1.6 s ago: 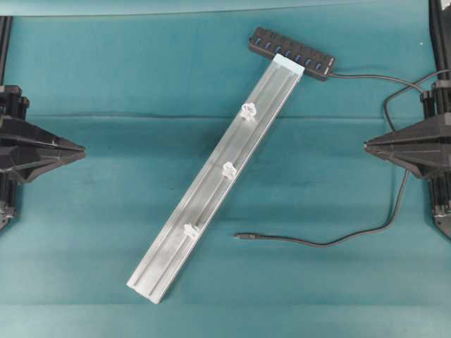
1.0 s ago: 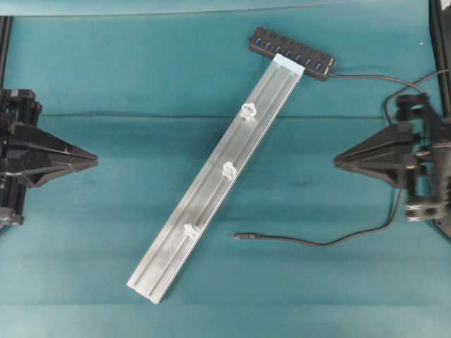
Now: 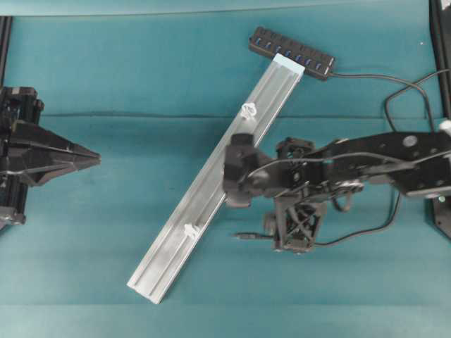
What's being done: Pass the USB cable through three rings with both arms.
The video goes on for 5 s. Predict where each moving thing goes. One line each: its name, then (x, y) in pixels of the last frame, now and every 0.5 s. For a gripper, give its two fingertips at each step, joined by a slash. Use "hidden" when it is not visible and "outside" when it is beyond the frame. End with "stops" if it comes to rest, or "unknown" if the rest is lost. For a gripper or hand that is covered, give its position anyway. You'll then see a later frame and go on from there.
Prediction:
black USB cable: (386, 168) (386, 168) (386, 168) (386, 168) (386, 168) (387, 166) (390, 153) (396, 132) (403, 95) (403, 72) (390, 89)
robot's left gripper: (94, 157)/(94, 157) (94, 157)/(94, 157) (96, 160)/(96, 160) (95, 159)/(95, 159) (95, 159)/(95, 159) (95, 159)/(95, 159) (95, 159)/(95, 159) (90, 154)/(90, 154) (72, 143)/(72, 143) (67, 138)/(67, 139) (69, 139)/(69, 139)
robot's right gripper: (265, 231)/(268, 194) (262, 239)/(263, 199) (263, 254)/(262, 215) (268, 254)/(267, 217) (270, 247)/(269, 236) (271, 245)/(270, 239) (280, 209)/(279, 202) (312, 145)/(311, 138) (341, 71)/(339, 65) (332, 40)/(330, 34) (307, 56)/(303, 51)

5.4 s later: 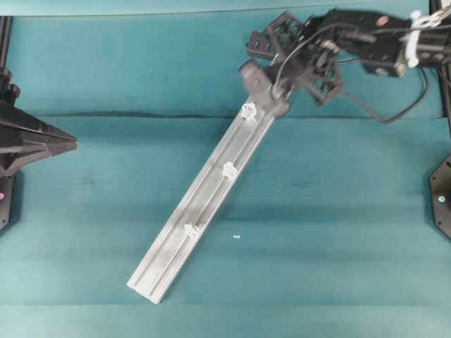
black USB cable: (384, 95) (377, 102) (370, 106) stops
robot's left gripper: (71, 138)/(71, 138) (71, 140)/(71, 140) (76, 136)/(76, 136) (136, 134)/(136, 137) (179, 113)/(187, 154) (204, 97)/(219, 130) (224, 107)/(240, 137) (239, 104)/(255, 132) (243, 118)/(245, 121) stops
robot's right gripper: (290, 76)/(286, 72) (276, 90)/(273, 85) (261, 105)/(258, 101) (256, 109)/(253, 104) (256, 109)/(253, 104) (255, 109)/(252, 104) (254, 110)/(251, 105) (254, 110)/(251, 105) (254, 110)/(251, 105) (252, 110)/(249, 105) (254, 114)/(250, 104)

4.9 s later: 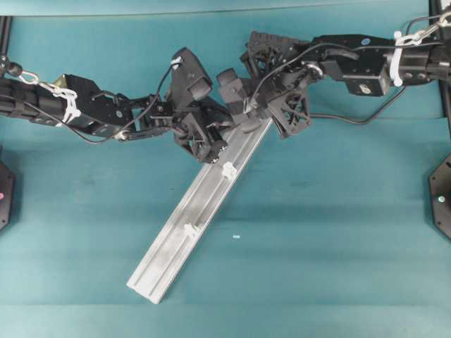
black USB cable: (368, 107) (366, 104) (366, 96) (366, 88) (366, 82) (366, 81) (366, 81) (365, 81) (363, 81) stops
robot's left gripper: (241, 119)/(243, 122) (234, 125)/(236, 129) (238, 125)/(240, 128) (237, 135)/(239, 139) (232, 138)/(234, 141) (228, 140)/(230, 143) (224, 138)/(229, 147) (175, 128)/(189, 162) (124, 121)/(134, 158) stops
robot's right gripper: (252, 111)/(250, 105) (265, 131)/(254, 93) (271, 129)/(265, 91) (252, 127)/(246, 88) (248, 140)/(240, 103) (241, 130)/(238, 122) (242, 130)/(239, 122) (253, 139)/(249, 132) (256, 143)/(250, 137) (259, 140)/(254, 135) (259, 137)/(253, 132)

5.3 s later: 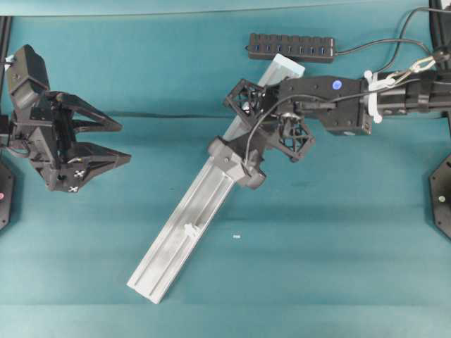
black USB cable: (358, 79) (352, 77) (347, 76) (343, 75) (342, 75) (342, 75) (342, 75) (342, 75) (342, 75) (340, 76) (334, 77)
robot's left gripper: (122, 122)/(132, 159) (121, 123)/(131, 160) (120, 123)/(130, 159) (119, 126)/(130, 160) (151, 147)/(158, 182) (197, 154)/(206, 188) (215, 161)/(226, 193) (220, 174)/(222, 181) (220, 174)/(222, 181) (215, 183)/(216, 188) (208, 193)/(210, 198)
robot's right gripper: (263, 137)/(258, 133) (258, 146)/(252, 142) (248, 160)/(243, 156) (242, 168)/(238, 163) (237, 167)/(233, 161) (235, 167)/(231, 161) (235, 166)/(231, 161) (235, 166)/(231, 161) (236, 166)/(231, 161) (250, 179)/(235, 146) (245, 177)/(233, 135)

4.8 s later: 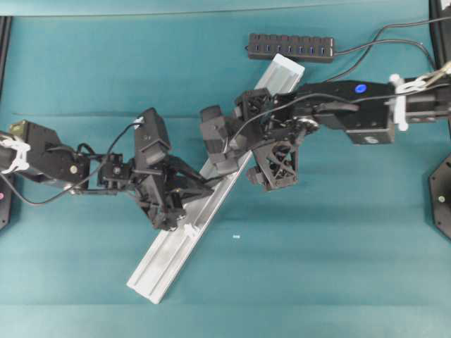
black USB cable: (337, 77) (329, 77) (327, 77) (325, 75) (321, 76) (317, 77) (310, 78) (298, 77) (290, 76) stops
robot's left gripper: (213, 186)/(215, 191) (199, 199)/(200, 203) (200, 199)/(201, 203) (200, 198)/(201, 202) (194, 183)/(203, 217) (141, 181)/(146, 221) (112, 183)/(113, 224) (113, 183)/(114, 224) (134, 194)/(136, 231) (164, 220)/(167, 256) (185, 228)/(190, 260)
robot's right gripper: (250, 178)/(237, 137) (234, 189)/(220, 147) (223, 204)/(210, 170) (214, 187)/(212, 181) (218, 178)/(214, 173) (218, 190)/(214, 186) (211, 203)/(206, 200) (199, 222)/(194, 218) (195, 231)/(190, 226) (193, 225)/(189, 220) (194, 225)/(190, 220)

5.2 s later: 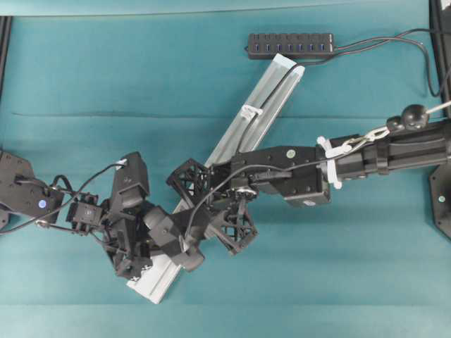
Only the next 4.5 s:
black USB cable: (288, 77) (288, 77) (286, 78) (281, 84) (273, 96) (263, 109) (259, 112) stops
robot's left gripper: (183, 236)/(185, 249) (183, 239)/(183, 245) (182, 238)/(183, 243) (167, 253)/(168, 258) (143, 269)/(143, 272) (120, 263)/(120, 267) (105, 257)/(105, 261) (105, 256)/(105, 260) (103, 237)/(99, 278) (92, 193)/(75, 243)
robot's right gripper: (195, 226)/(191, 221) (195, 228)/(191, 223) (203, 232)/(191, 219) (213, 229)/(188, 190) (225, 206)/(206, 163) (241, 182)/(232, 135) (235, 181)/(235, 134) (216, 181)/(222, 135) (202, 183)/(211, 138) (188, 201)/(196, 154)

